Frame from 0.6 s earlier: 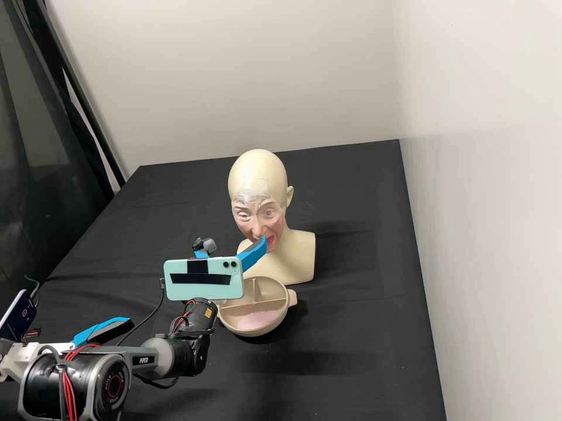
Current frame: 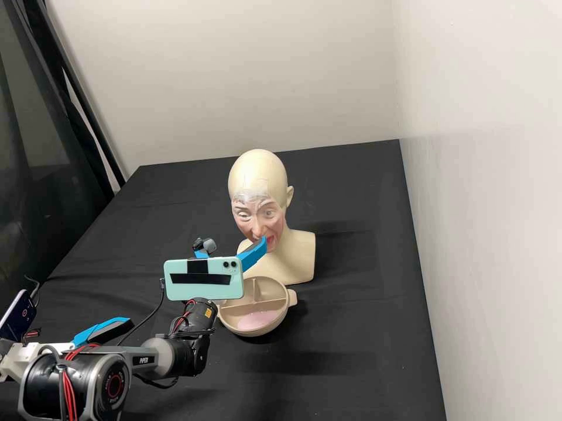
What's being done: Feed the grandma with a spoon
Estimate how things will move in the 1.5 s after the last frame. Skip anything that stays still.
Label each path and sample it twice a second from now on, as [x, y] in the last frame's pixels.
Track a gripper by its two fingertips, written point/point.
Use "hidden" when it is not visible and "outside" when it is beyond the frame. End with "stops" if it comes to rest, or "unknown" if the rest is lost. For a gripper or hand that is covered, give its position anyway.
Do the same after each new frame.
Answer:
left gripper: [130, 319]/[133, 325] [135, 303]/[137, 309] [138, 300]/[139, 306] [140, 296]/[140, 303]

